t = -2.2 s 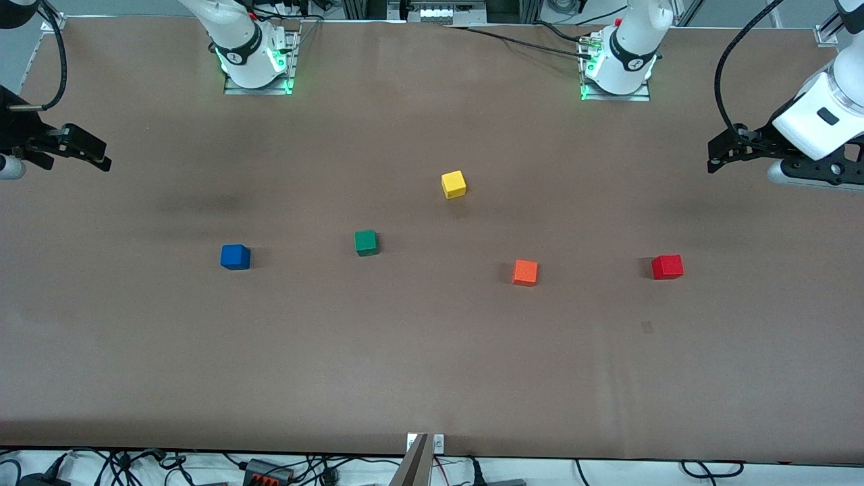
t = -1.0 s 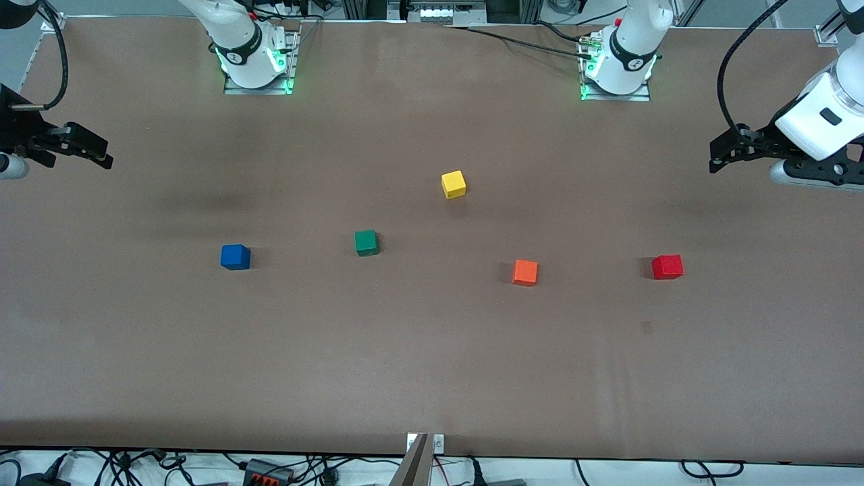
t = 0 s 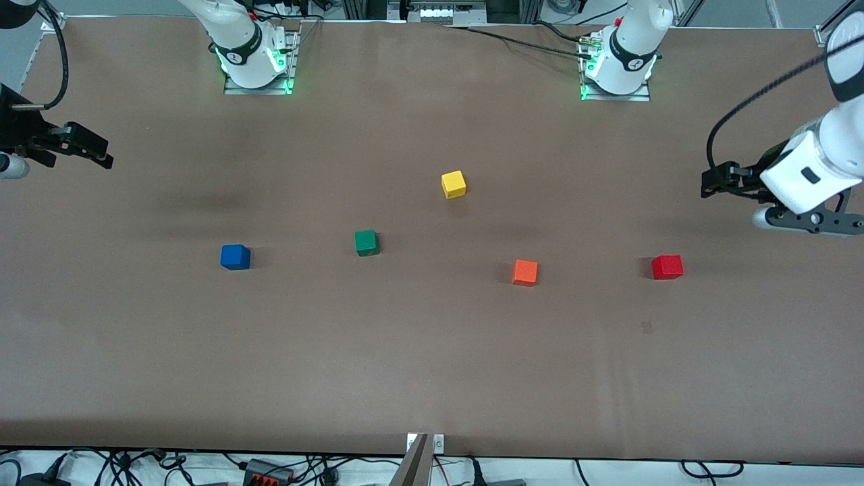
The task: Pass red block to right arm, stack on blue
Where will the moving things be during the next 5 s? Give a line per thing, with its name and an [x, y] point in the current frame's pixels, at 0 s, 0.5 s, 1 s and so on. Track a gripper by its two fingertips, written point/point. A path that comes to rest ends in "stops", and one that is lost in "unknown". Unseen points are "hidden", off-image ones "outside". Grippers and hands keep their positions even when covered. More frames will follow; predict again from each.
red block: [667, 267] [667, 267] [667, 267] [667, 267] [667, 267] [678, 268] [693, 262] [668, 252] [618, 244] [529, 246] [451, 242]
robot's left gripper: [703, 193]/[754, 199] [689, 240]/[733, 241] [659, 264]/[697, 266] [654, 263]/[689, 264] [651, 266]/[680, 267] [659, 269]/[680, 271] [681, 258]/[704, 266] [669, 233]/[687, 249] [610, 230]/[616, 255] [524, 233]/[522, 261] [435, 241]/[439, 269]
robot's right gripper: [56, 163]/[108, 164] [56, 163]/[109, 164] [57, 163]/[109, 164] [57, 163]/[109, 164] [58, 163]/[110, 164] [59, 163]/[111, 164] [119, 169]/[163, 164] [223, 184]/[249, 171] [274, 194]/[282, 183] [298, 217]/[293, 203] [339, 212]/[331, 204]

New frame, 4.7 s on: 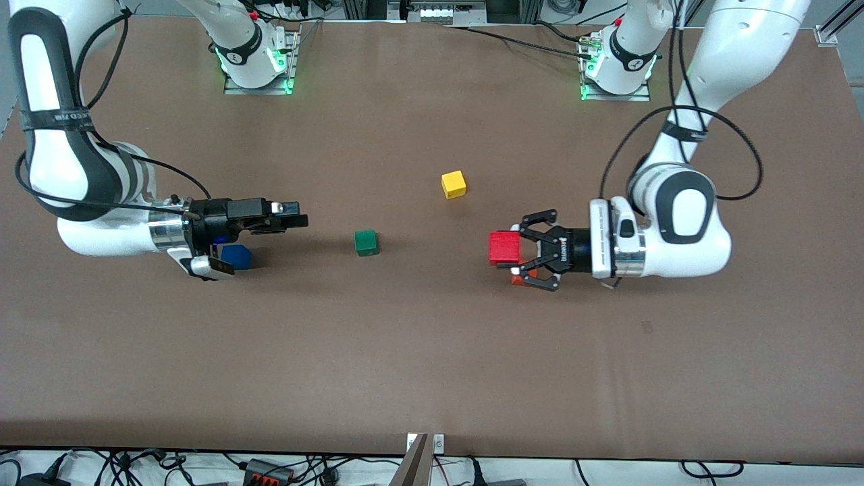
red block: [504, 247] [426, 240] [391, 224] [387, 223] [387, 224] [387, 224] [387, 224] [369, 229] [304, 240] [242, 248] [229, 253]
robot's left gripper: [497, 236]/[497, 265] [413, 233]/[418, 260] [383, 216]/[388, 243] [379, 213]/[384, 240] [380, 213]/[384, 240] [379, 214]/[384, 241] [383, 206]/[391, 249] [405, 218]/[413, 263] [466, 223]/[465, 269] [493, 223]/[492, 266] [544, 229]/[551, 268]
robot's right gripper: [307, 219]/[300, 208] [354, 211]/[348, 204] [373, 223]/[370, 215] [379, 229]/[376, 222] [388, 224]/[388, 217] [392, 224]/[392, 219] [394, 223]/[394, 218] [378, 229]/[381, 222] [297, 243]/[310, 234] [215, 247]/[237, 240] [192, 257]/[215, 255]

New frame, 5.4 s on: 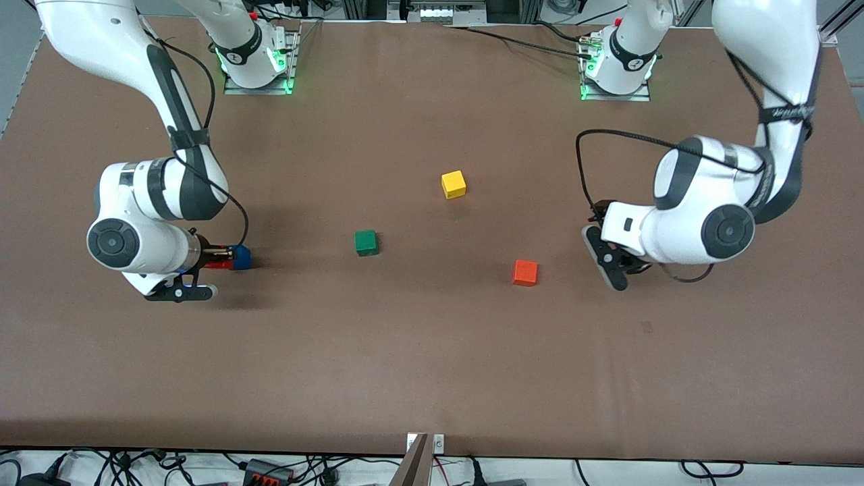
robot's left gripper: [594, 218]/[615, 254] [632, 198]/[677, 218] [690, 198]/[748, 213] [722, 191]/[779, 199] [707, 175]/[762, 182] [704, 179]/[758, 183] [703, 181]/[757, 185] stops
robot's right gripper: [205, 255]/[228, 255] [215, 250]/[237, 251] [219, 248]/[240, 249] [215, 244]/[237, 245] [214, 244]/[236, 245] [214, 245]/[235, 246] [215, 246]/[237, 248] [201, 249]/[238, 252] [159, 241]/[204, 245] [93, 234]/[145, 240] [33, 225]/[89, 231]

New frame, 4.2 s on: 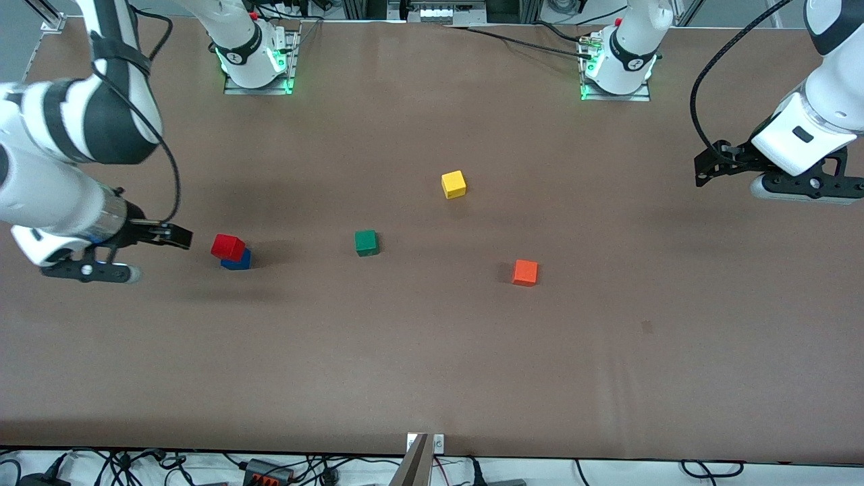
robot's right gripper: [137, 239]/[184, 244] [82, 234]/[135, 240] [4, 214]/[62, 219] [24, 205]/[80, 208] [45, 180]/[99, 182] [48, 174]/[101, 176] [49, 174]/[103, 176] [48, 177]/[102, 178] [58, 176]/[111, 177] [56, 165]/[110, 166] [55, 163]/[108, 164]

